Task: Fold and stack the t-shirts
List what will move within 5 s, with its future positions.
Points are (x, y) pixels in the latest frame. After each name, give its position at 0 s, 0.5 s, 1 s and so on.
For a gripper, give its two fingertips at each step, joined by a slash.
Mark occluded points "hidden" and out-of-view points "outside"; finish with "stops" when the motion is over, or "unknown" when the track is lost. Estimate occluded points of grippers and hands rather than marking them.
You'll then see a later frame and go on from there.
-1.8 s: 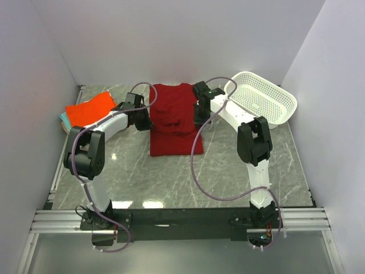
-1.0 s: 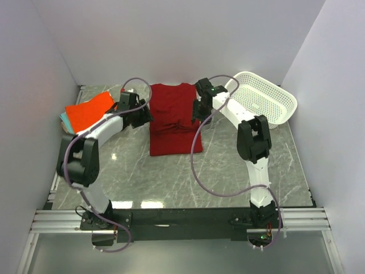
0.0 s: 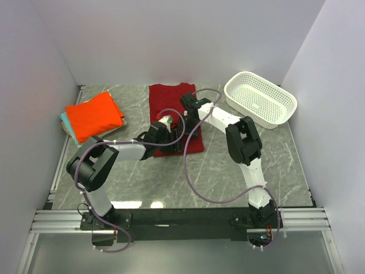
dark red t-shirt: (175, 120) (175, 123) (175, 131) (175, 136) (175, 136) (175, 136) (175, 136) (175, 136) (175, 136) (175, 138) (176, 142)
robot's left gripper: (174, 149)/(184, 148) (176, 154)/(185, 154) (178, 163)/(187, 165) (165, 164)/(178, 165) (151, 161)/(163, 157) (150, 175)/(158, 172) (150, 177)/(155, 175) (150, 177)/(153, 175) (153, 175)/(153, 175) (150, 175)/(150, 175) (147, 172)/(147, 172)
robot's right gripper: (180, 139)/(187, 140) (180, 131)/(187, 131) (182, 124)/(188, 126) (198, 142)/(206, 144) (200, 169)/(206, 170) (202, 171)/(203, 171) (202, 171)/(202, 171) (201, 171)/(201, 171) (201, 171)/(201, 171) (204, 173)/(204, 173) (207, 173)/(207, 173)

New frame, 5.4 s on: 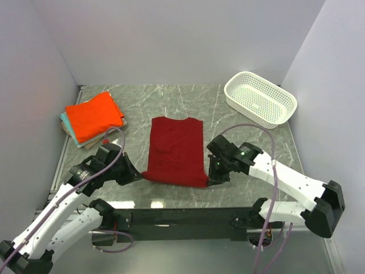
dark red t-shirt: (176, 152) (178, 148) (179, 145) (179, 142) stops
robot's left gripper: (142, 177)/(142, 177) (148, 164)/(148, 164) (151, 143)/(151, 143) (150, 131)/(150, 131) (151, 128)/(151, 128) (143, 129)/(153, 121) (142, 131)/(152, 124) (147, 146)/(157, 139) (150, 146)/(158, 140) (154, 145)/(162, 139) (161, 143)/(166, 140)
robot's right gripper: (208, 183)/(208, 183) (210, 165)/(210, 165) (212, 139)/(212, 139) (207, 122)/(207, 122) (203, 118)/(203, 118) (196, 117)/(205, 119) (194, 113)/(207, 116) (186, 134)/(199, 136) (184, 143)/(197, 145) (183, 144)/(196, 146) (182, 146)/(194, 148)

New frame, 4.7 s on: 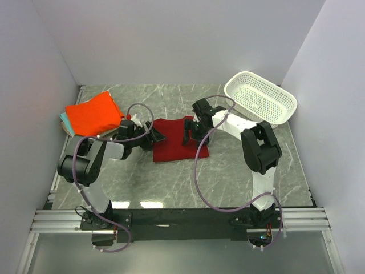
dark red t-shirt: (179, 139) (179, 139) (169, 135) (151, 129) (133, 119) (122, 112) (113, 106) (105, 101) (97, 98) (92, 96) (91, 102)
robot's left gripper: (158, 144)/(166, 138) (162, 142)/(162, 141) (151, 135)/(151, 135) (135, 119)/(135, 119) (122, 103)/(122, 103) (115, 94)/(115, 94) (102, 92)/(102, 92) (87, 88)/(87, 88) (79, 86)/(79, 86) (74, 84)/(74, 84) (74, 89)/(74, 89)
robot's right gripper: (183, 145)/(195, 147) (181, 147)/(194, 148) (185, 148)/(198, 149) (187, 152)/(200, 152) (188, 154)/(201, 154) (187, 154)/(200, 155) (185, 159)/(198, 160) (183, 161)/(196, 162) (182, 162)/(194, 162) stops

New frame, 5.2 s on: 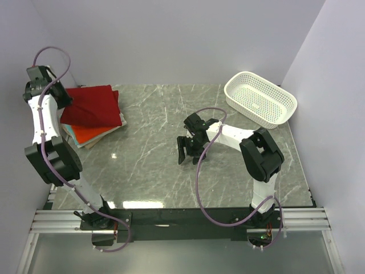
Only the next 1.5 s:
dark red t-shirt: (92, 107) (89, 114) stops
robot's left gripper: (71, 103)/(71, 103) (58, 118)/(74, 107) (86, 116)/(104, 107) (133, 142)/(152, 138)
robot's right gripper: (179, 163)/(192, 163) (179, 162)/(192, 162) (183, 148)/(197, 148) (201, 142)/(216, 144)

